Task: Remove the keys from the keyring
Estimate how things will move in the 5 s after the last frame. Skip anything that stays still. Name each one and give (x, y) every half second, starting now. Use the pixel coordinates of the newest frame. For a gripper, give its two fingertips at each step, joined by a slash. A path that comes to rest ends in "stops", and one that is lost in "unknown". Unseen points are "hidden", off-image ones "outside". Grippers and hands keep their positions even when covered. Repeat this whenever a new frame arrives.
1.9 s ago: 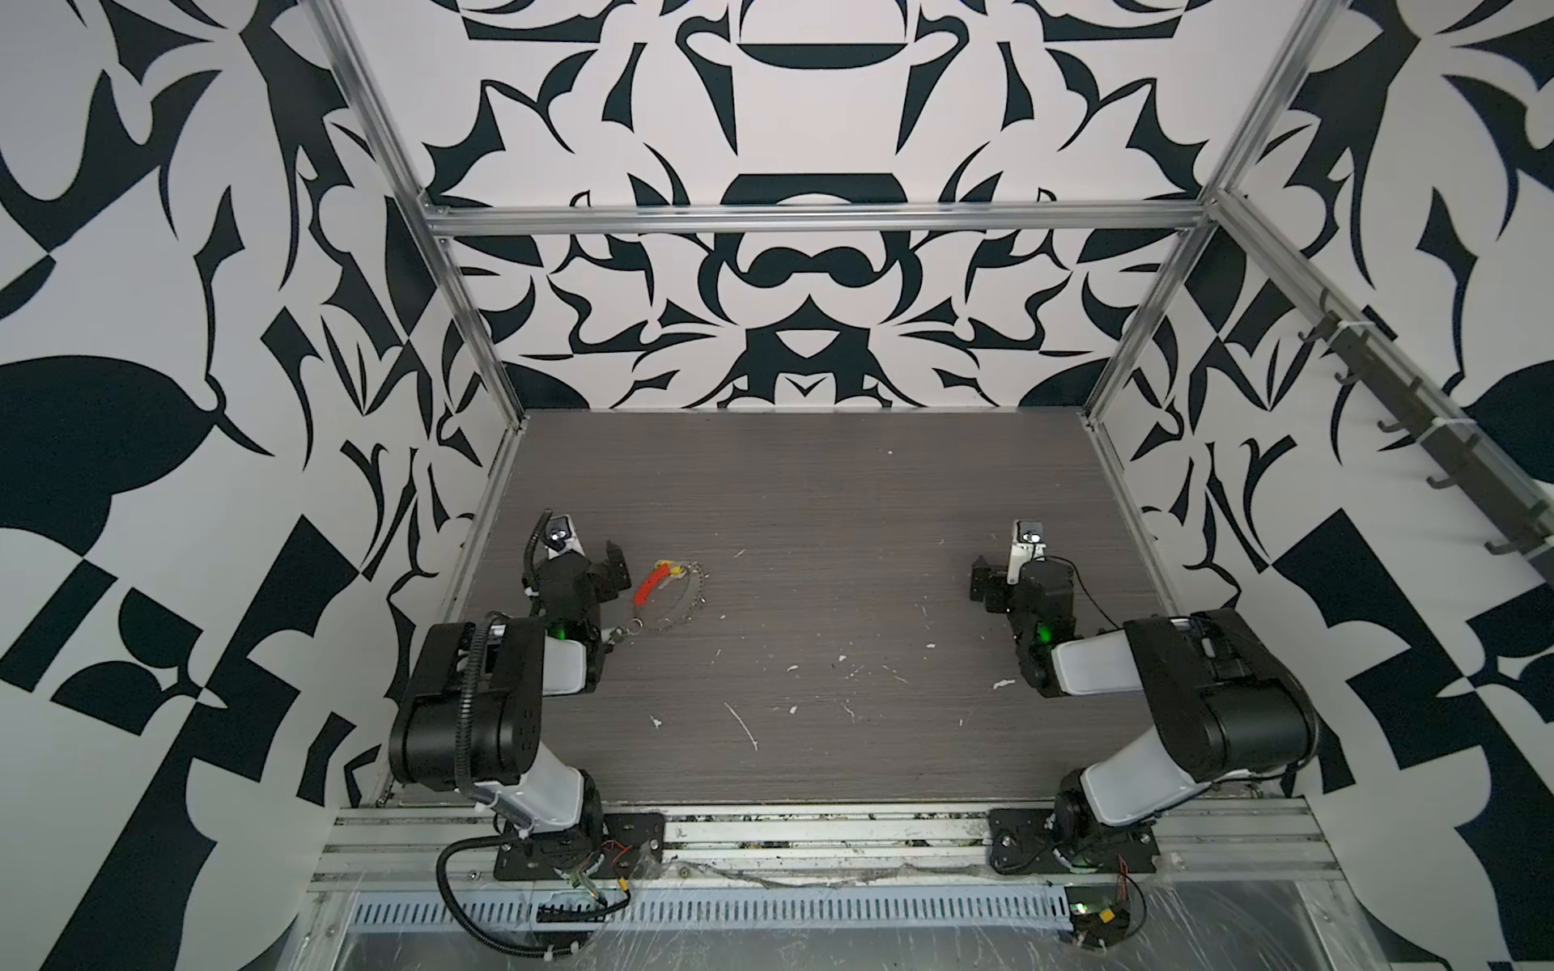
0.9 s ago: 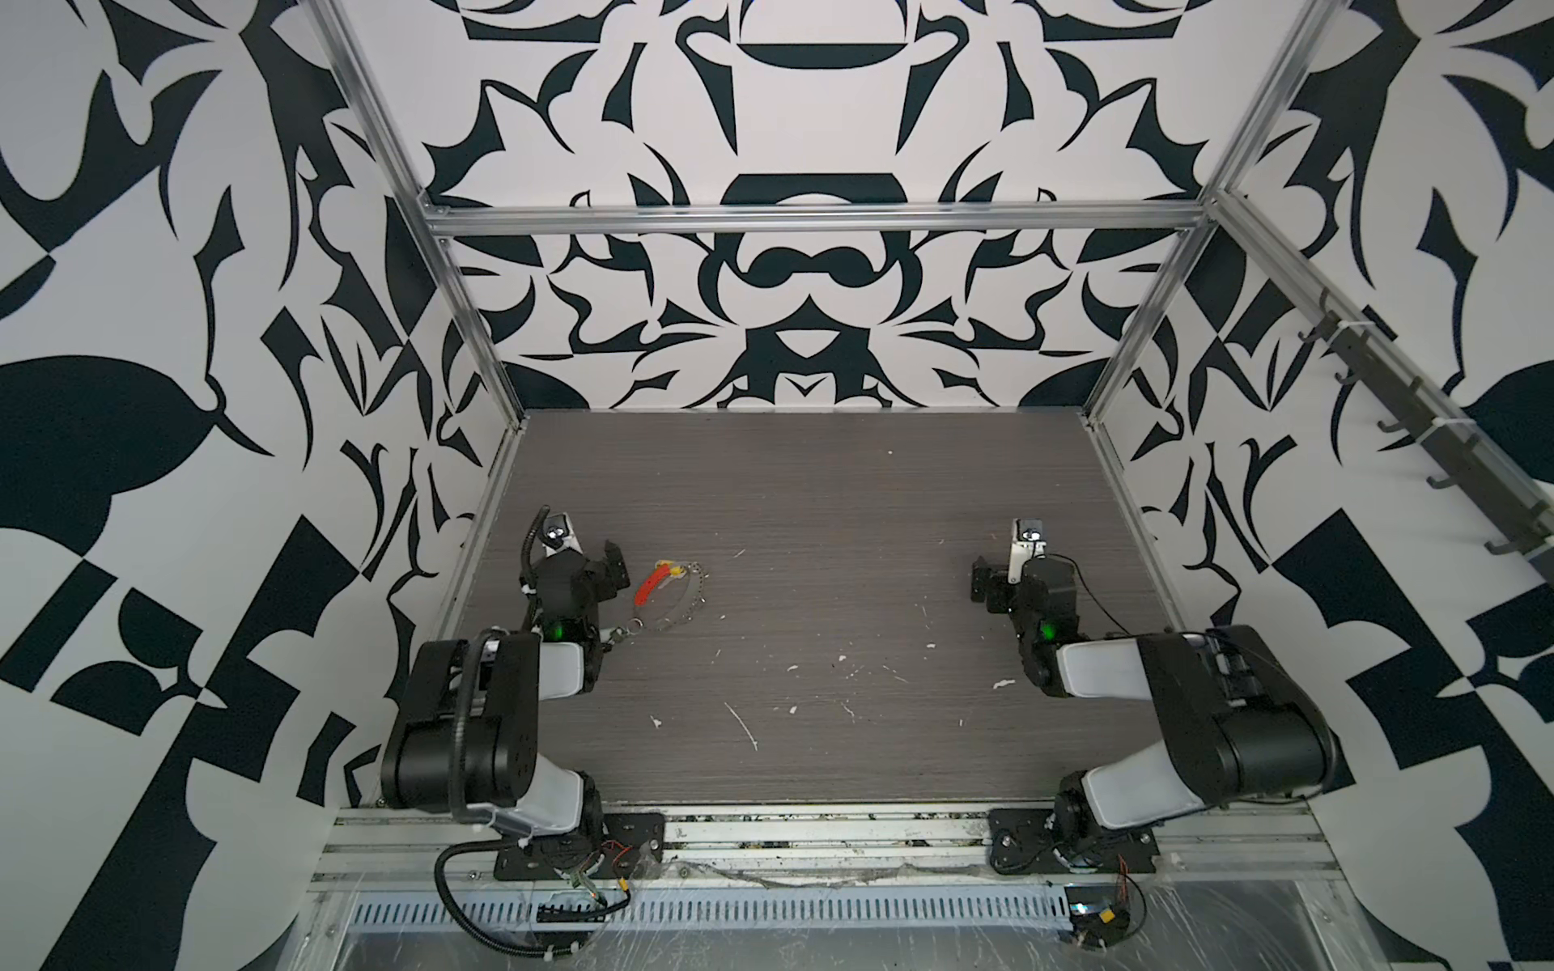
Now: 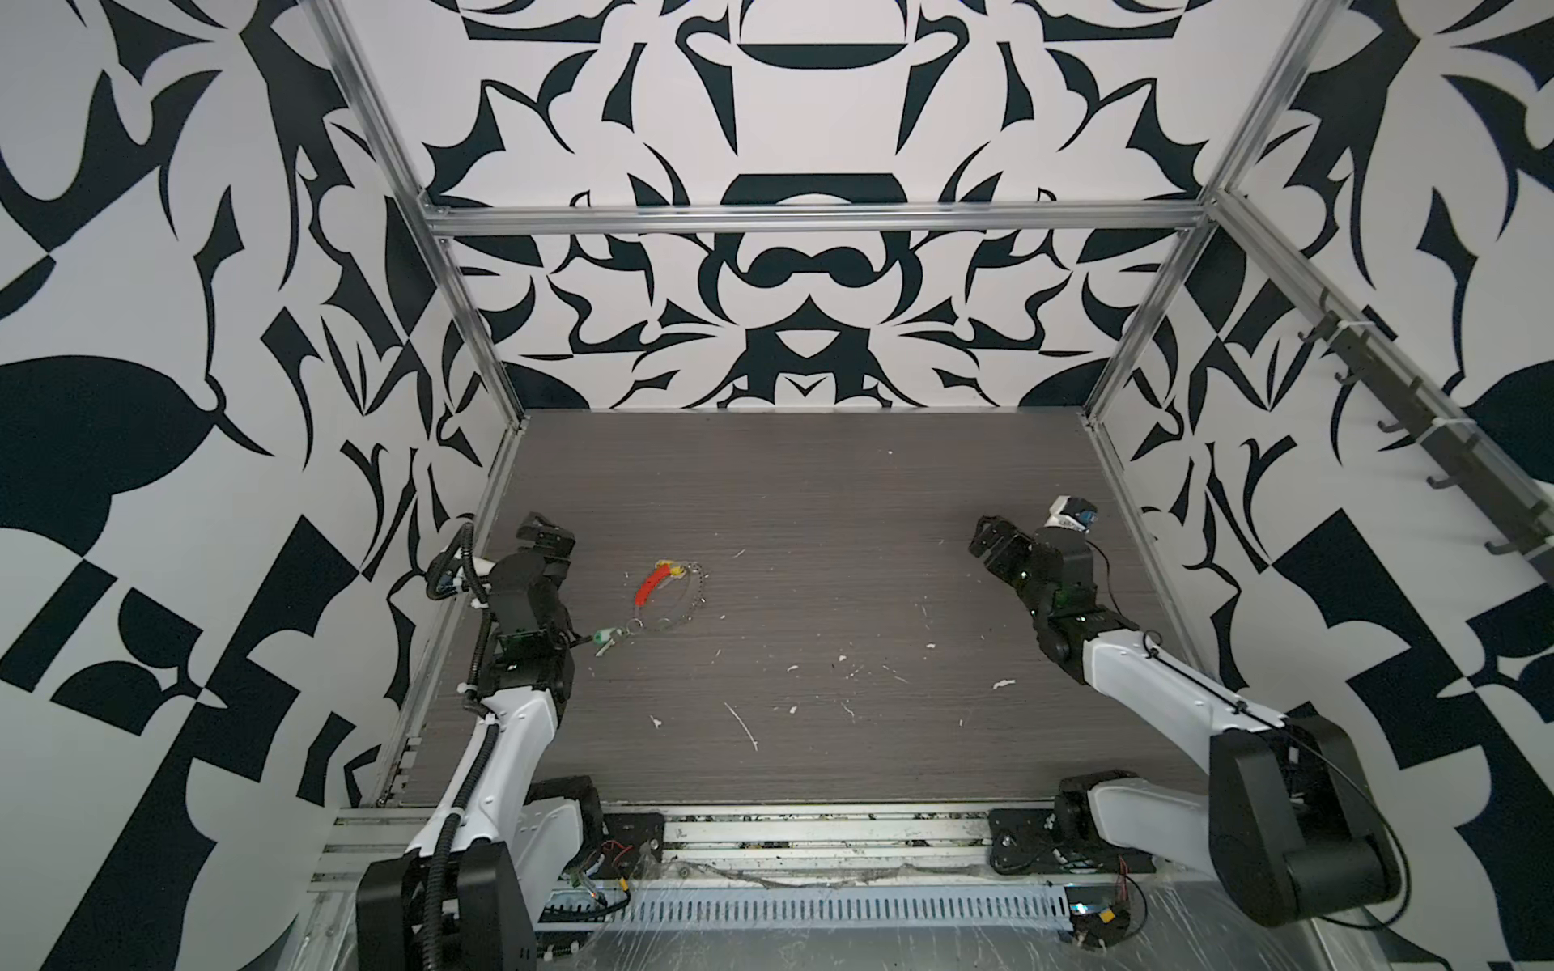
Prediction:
large metal keyring with red grip and tagged keys: (665, 595) (665, 595) (665, 595) (668, 595) (671, 595) (686, 595) (722, 596) (749, 598) stops
robot's left gripper: (511, 568)/(536, 514) (580, 559)/(602, 524) (620, 604)/(645, 580) (634, 612)/(657, 594) (624, 587)/(657, 571) (646, 595)/(673, 586) (706, 604)/(720, 601) (710, 608)/(735, 605) (718, 596)/(730, 595) (717, 594)/(727, 593) (725, 583)/(735, 582)
robot's right gripper: (984, 521)/(1031, 553) (913, 542)/(950, 559) (860, 571)/(893, 575) (853, 574)/(885, 577) (852, 575)/(883, 577) (852, 575)/(883, 577) (852, 575)/(883, 577) (851, 577)/(881, 579) (851, 577)/(881, 579) (835, 584)/(866, 583) (782, 579)/(804, 580)

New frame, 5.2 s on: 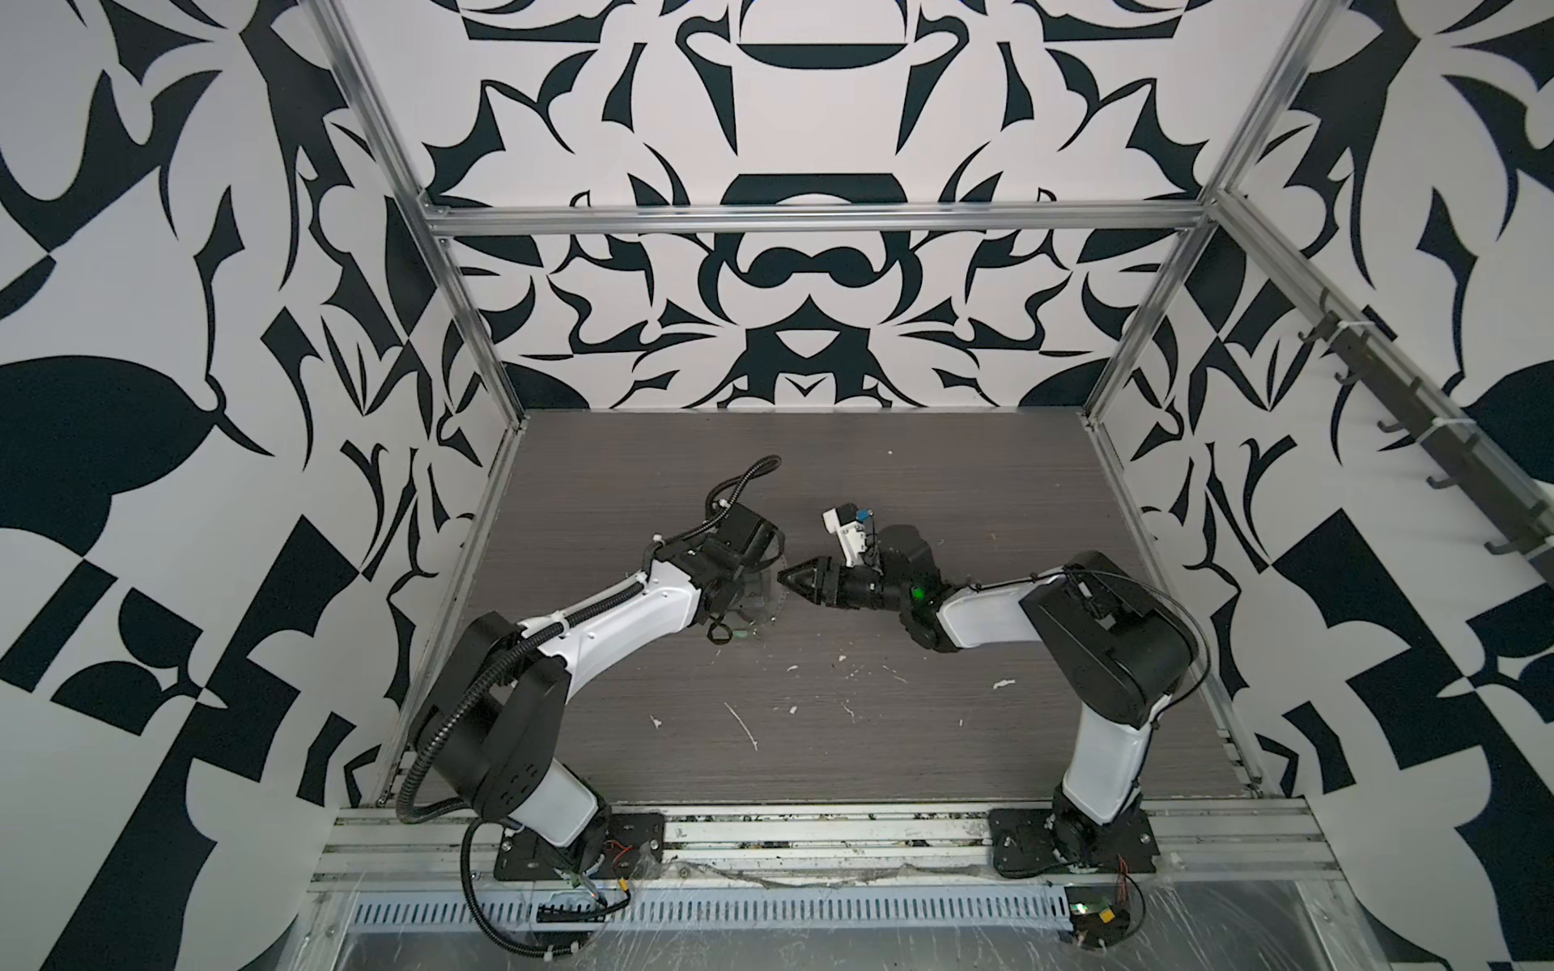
large metal keyring with red grip and tagged keys: (745, 600) (748, 600) (754, 596) (780, 566) (789, 562) (792, 559) (778, 539) (768, 524) (770, 510) stops
robot's left gripper: (728, 585)/(738, 584) (729, 586)/(739, 585) (723, 585)/(740, 582) (713, 556)/(750, 546) (754, 557)/(777, 551) (771, 558)/(778, 556) (768, 544)/(771, 542) (750, 514)/(752, 513) (751, 503)/(753, 502) stops
robot's right gripper: (779, 577)/(795, 580) (776, 575)/(784, 578) (775, 572)/(776, 572) (800, 554)/(800, 554) (817, 553)/(817, 553) (813, 546)/(814, 546) (828, 524)/(834, 527) (857, 529)/(869, 523) (818, 574)/(828, 564) (799, 571)/(812, 558) (787, 563)/(799, 552)

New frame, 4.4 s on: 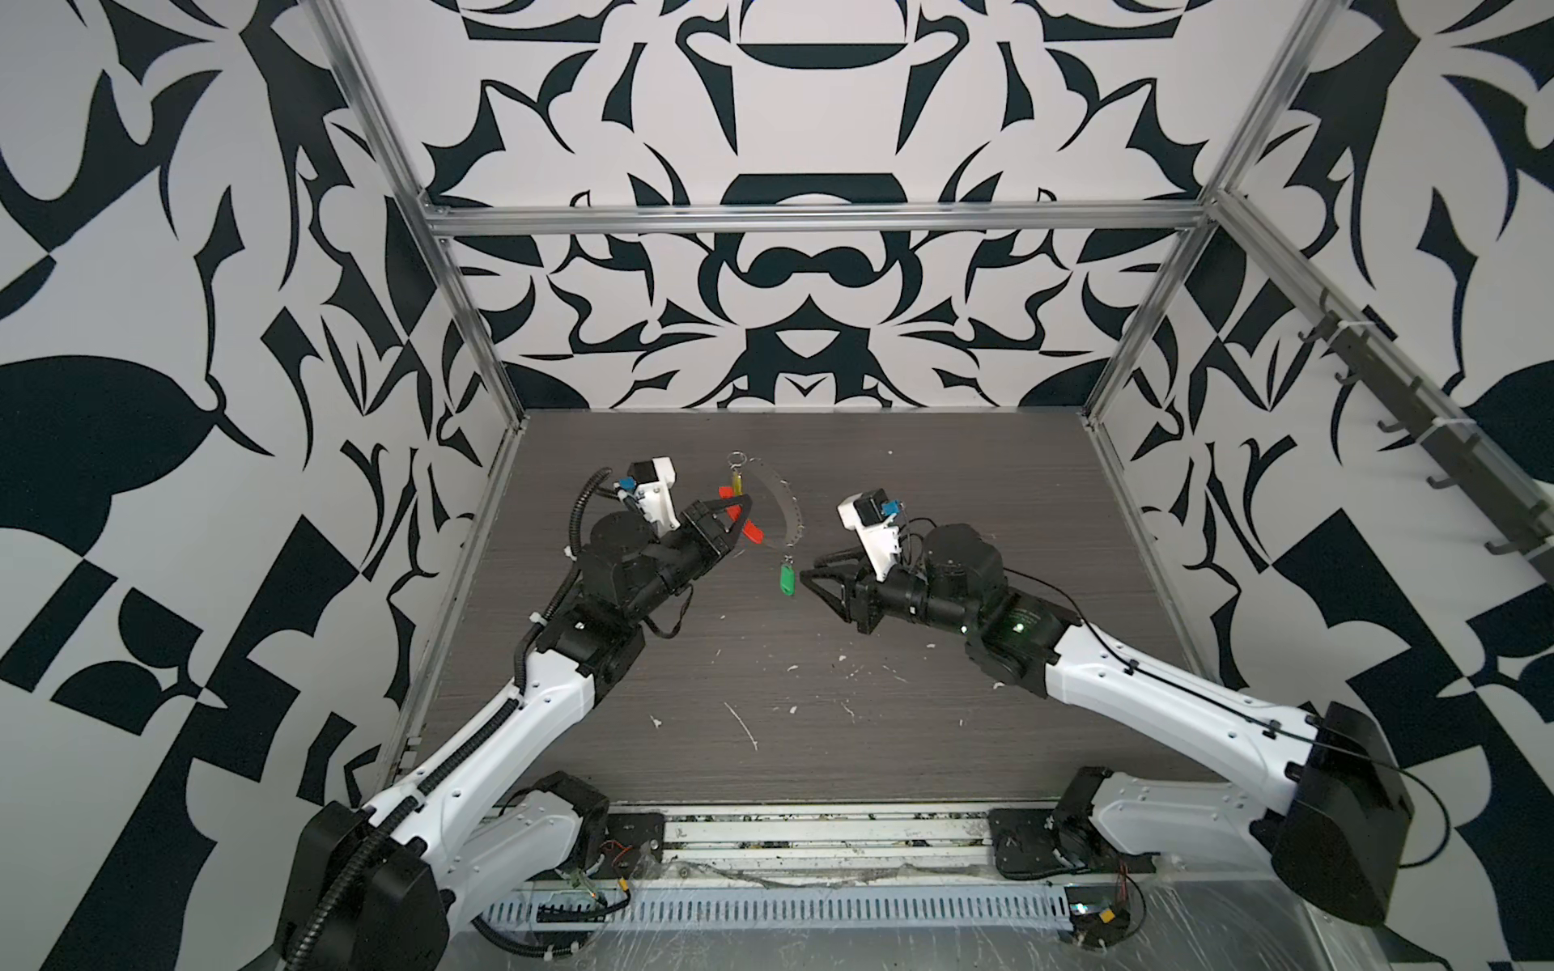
large metal keyring with red grip and tagged keys: (767, 507) (766, 506) (765, 506) (765, 507) (764, 507) (762, 507) (770, 539) (841, 594) (822, 577) (810, 584) (827, 604)
robot's left gripper: (746, 500)/(748, 498) (746, 500)/(747, 498) (746, 501)/(747, 500) (745, 504)/(746, 502) (745, 503)/(746, 502) (745, 504)/(746, 502) (742, 523)/(751, 512) (729, 544)/(750, 528) (760, 538)/(776, 537) (800, 547)/(809, 552) (817, 558)/(824, 563)
robot's right gripper: (803, 575)/(816, 563) (788, 565)/(800, 554) (785, 561)/(793, 553) (786, 559)/(792, 554) (788, 558)/(789, 557) (795, 560)/(796, 559) (806, 560)/(806, 559) (827, 560)/(828, 559) stops

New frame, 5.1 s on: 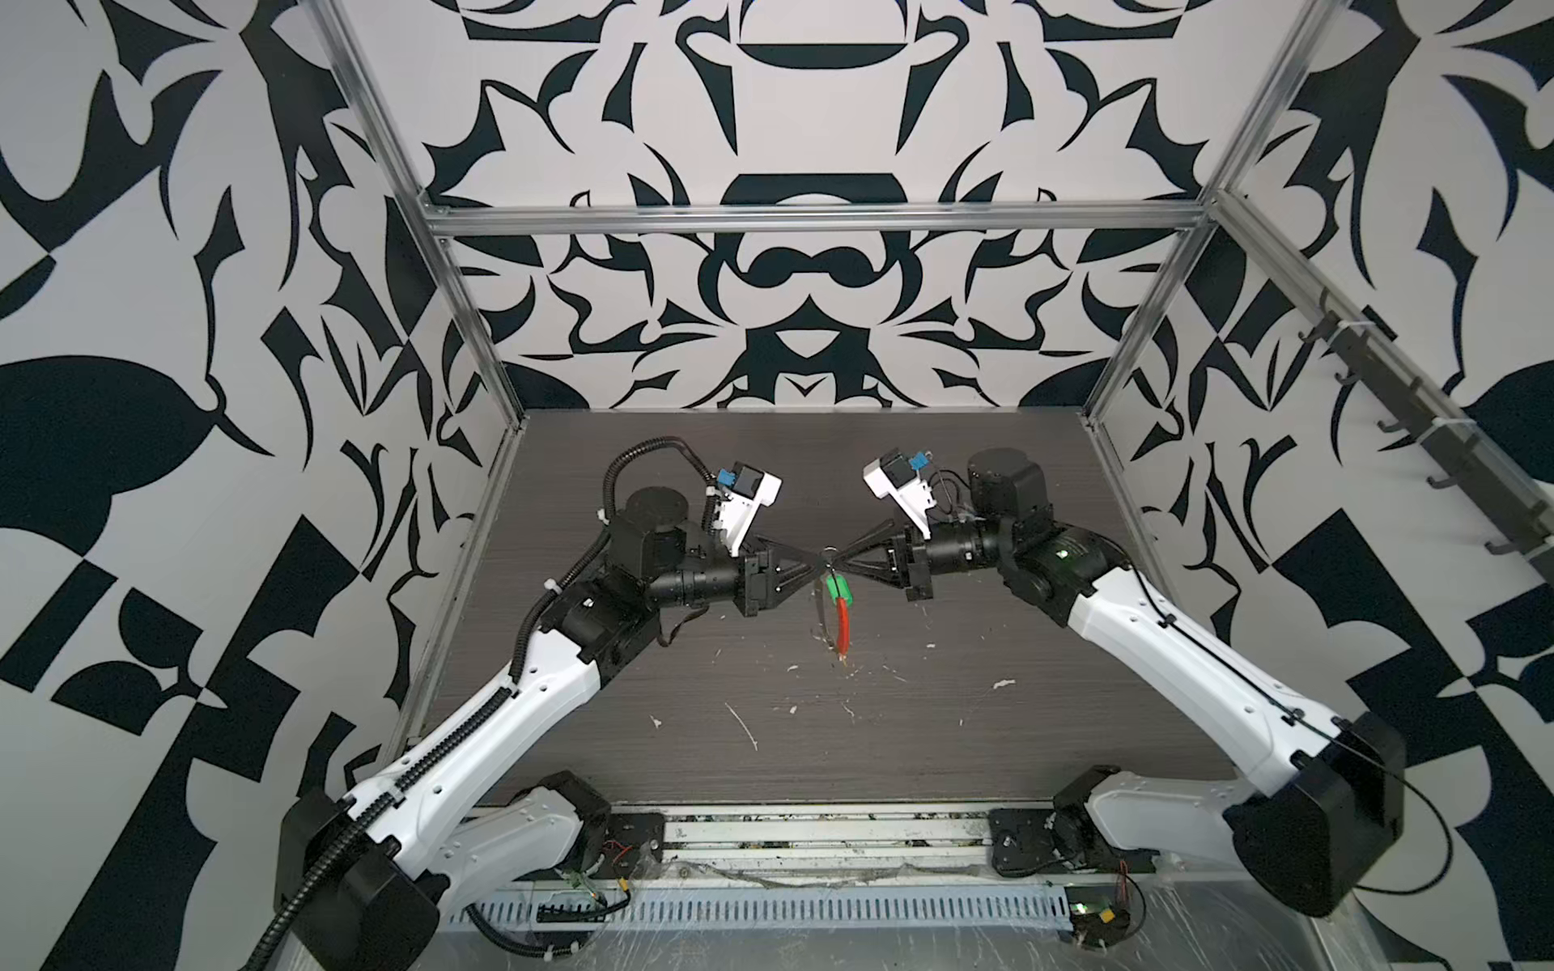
large metal keyring with red grip and tagged keys: (833, 609) (833, 617) (820, 600) (821, 602) (806, 583) (807, 568) (808, 568) (806, 581) (806, 585) (813, 598) (813, 614)
robot's left gripper: (816, 559)/(824, 565) (822, 561)/(827, 566) (826, 561)/(826, 562) (816, 546)/(817, 546) (801, 523)/(801, 523) (801, 521)/(801, 521) (804, 528)/(804, 528) (809, 533)/(809, 533) (808, 538)/(808, 538) (799, 553)/(799, 553) (804, 574)/(804, 574)
robot's right gripper: (833, 563)/(833, 563) (833, 568)/(833, 567) (833, 568)/(833, 567) (828, 554)/(829, 546) (841, 507)/(846, 496) (816, 536)/(822, 524) (822, 555)/(829, 538) (807, 571)/(813, 555) (809, 569)/(810, 567) (819, 580)/(820, 579) (827, 591)/(827, 589)

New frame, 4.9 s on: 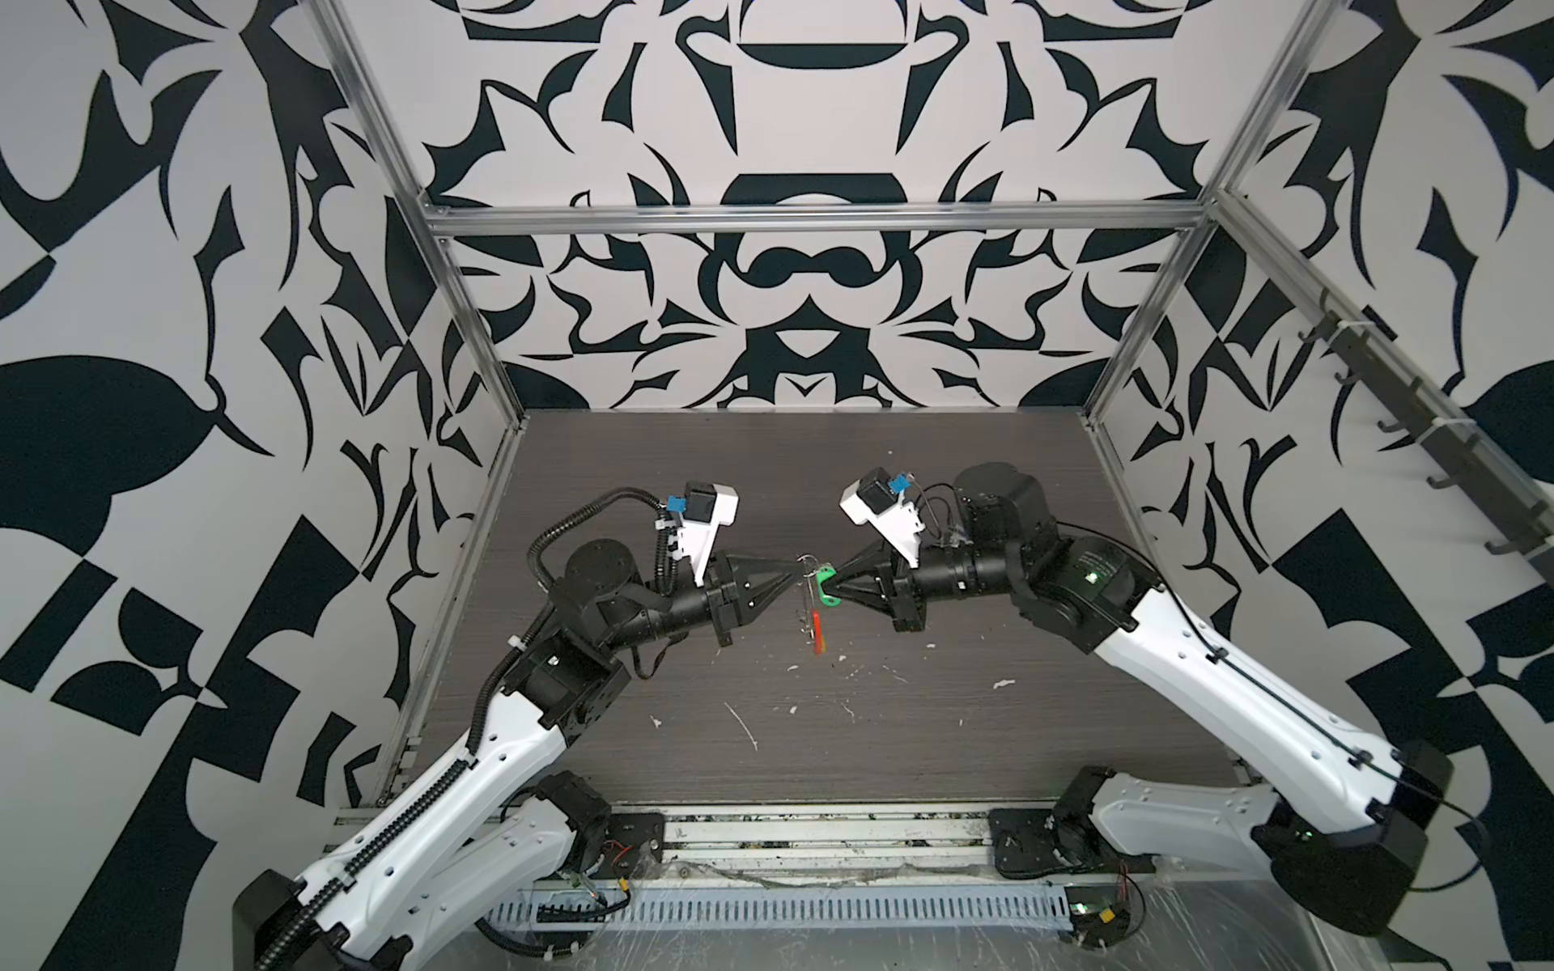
robot's left gripper: (803, 568)/(803, 569) (807, 586)/(807, 587) (811, 594)/(811, 594) (815, 598)/(815, 598) (814, 591)/(814, 592) (809, 570)/(809, 570) stops
robot's right gripper: (823, 587)/(824, 585) (831, 580)/(832, 578) (833, 585)/(833, 583) (832, 585)/(832, 583) (834, 591)/(834, 589) (831, 597)/(830, 595) (837, 599)/(840, 581) (831, 561)/(832, 537) (809, 571)/(807, 555) (811, 576)/(810, 567) (811, 575)/(810, 571)

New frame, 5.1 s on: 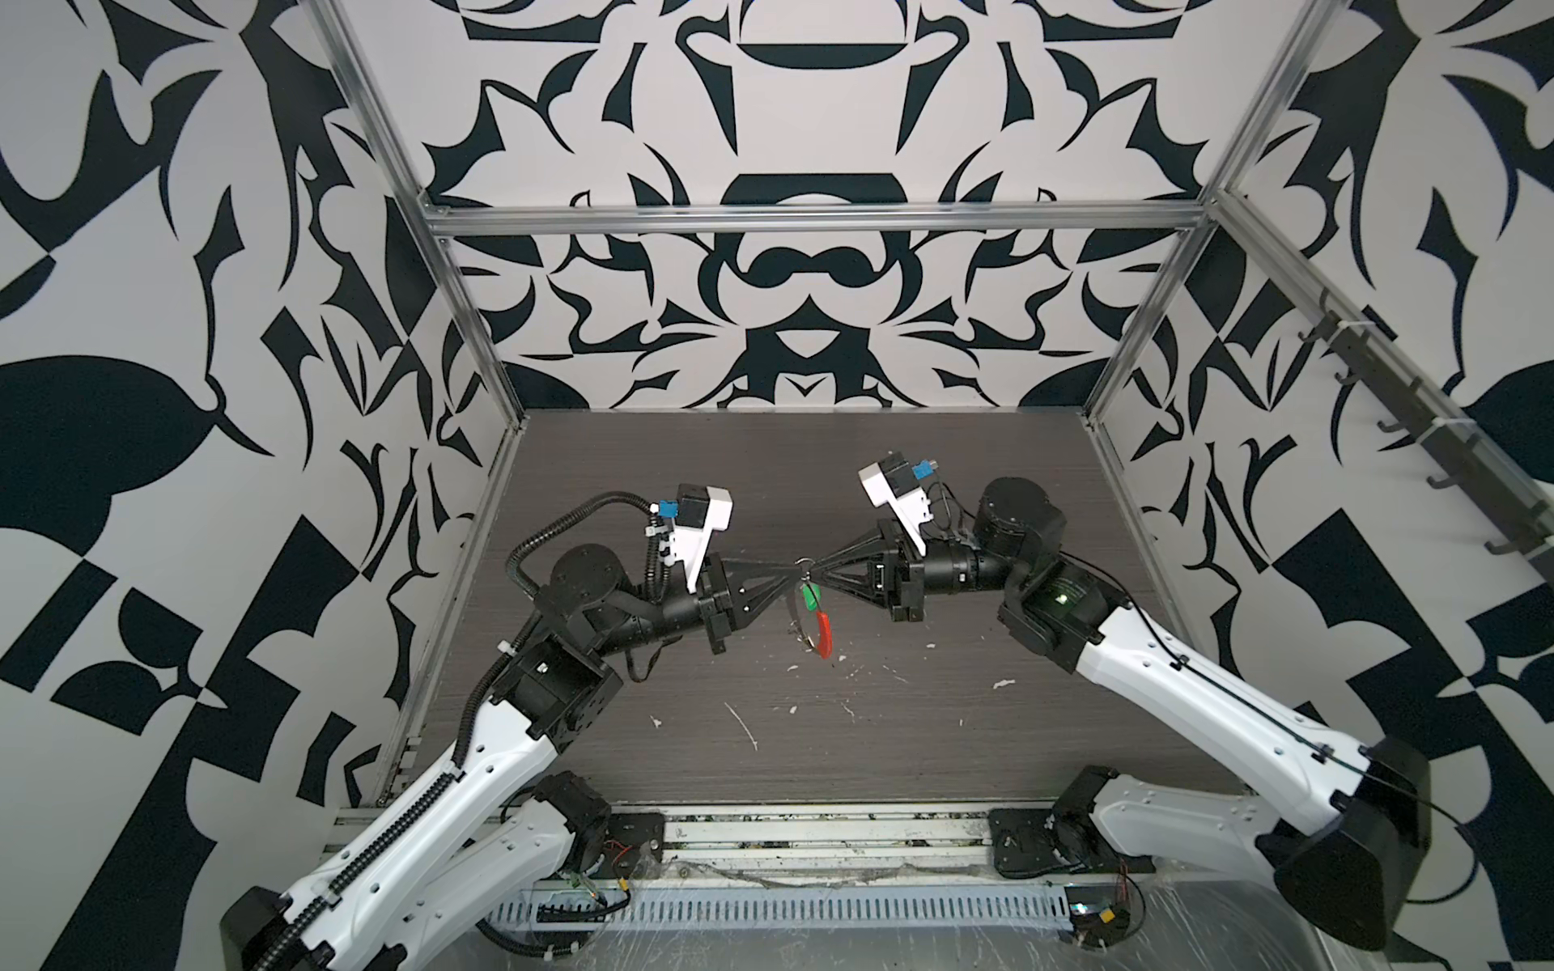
large metal keyring with red grip and tagged keys: (811, 617) (809, 624) (828, 643) (828, 647) (823, 650) (821, 653) (819, 638) (819, 634) (813, 625) (813, 619) (804, 617)
robot's left gripper: (800, 570)/(800, 570) (796, 565)/(803, 581) (797, 569)/(806, 582) (806, 595)/(813, 604) (812, 599)/(816, 605) (815, 605)/(816, 605) (808, 595)/(808, 595) (805, 594)/(805, 594) (800, 575)/(800, 575) stops
robot's right gripper: (811, 575)/(810, 572) (812, 582)/(812, 581) (832, 603)/(832, 602) (834, 605)/(834, 604) (829, 609)/(829, 608) (826, 609)/(826, 609) (831, 600)/(835, 582) (838, 594)/(844, 575) (825, 577)/(826, 556) (810, 582)/(810, 566) (807, 581)/(807, 570)

